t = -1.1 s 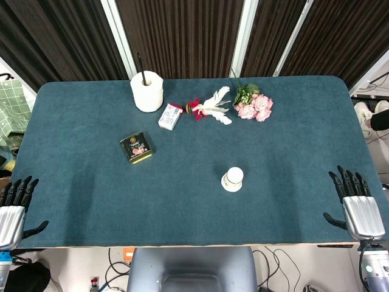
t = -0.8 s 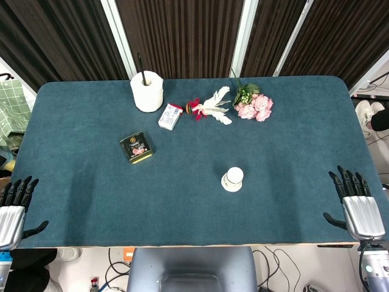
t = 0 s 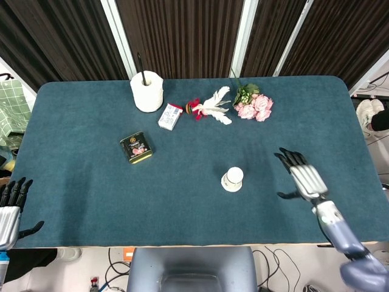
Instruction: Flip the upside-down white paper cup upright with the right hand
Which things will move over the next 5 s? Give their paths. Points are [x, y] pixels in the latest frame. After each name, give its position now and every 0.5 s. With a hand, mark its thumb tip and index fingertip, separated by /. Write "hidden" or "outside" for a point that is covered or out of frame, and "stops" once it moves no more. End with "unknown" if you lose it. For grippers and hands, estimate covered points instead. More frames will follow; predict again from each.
white paper cup: [232, 179] [232, 179] [232, 179] [232, 179] [231, 179] [229, 178] [226, 173] [235, 170] [246, 168] [250, 167] [250, 167]
left robot hand: [44, 221]/[32, 180] [45, 222]/[34, 181] [46, 223]/[35, 182] [46, 224]/[37, 183] [47, 225]/[38, 183] [47, 225]/[39, 184] [48, 227]/[40, 185] stops
right robot hand: [278, 193]/[275, 153] [252, 193]/[244, 156] [246, 190]/[236, 162] [241, 186]/[233, 162] [238, 184]/[232, 165] [235, 183]/[230, 164] [234, 179]/[232, 158] [242, 177]/[241, 156] [257, 176]/[254, 152] [268, 176]/[265, 145] [266, 175]/[257, 148]

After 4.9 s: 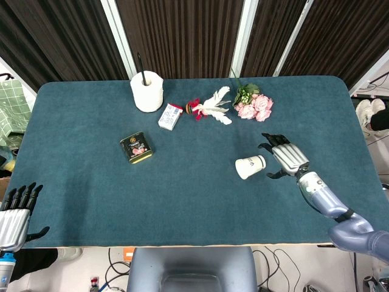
white paper cup: [250, 167] [250, 167] [250, 167] [249, 167] [249, 167] [242, 167] [233, 164] [231, 163] [238, 166] [247, 165] [246, 165]
right robot hand: [267, 175]/[258, 147] [259, 176]/[250, 151] [250, 179]/[241, 156] [249, 178]/[240, 156] [248, 178]/[240, 156] [243, 176]/[237, 155] [234, 172]/[232, 152] [234, 170]/[235, 150] [241, 173]/[241, 153] [251, 173]/[252, 152] [264, 174]/[263, 146]

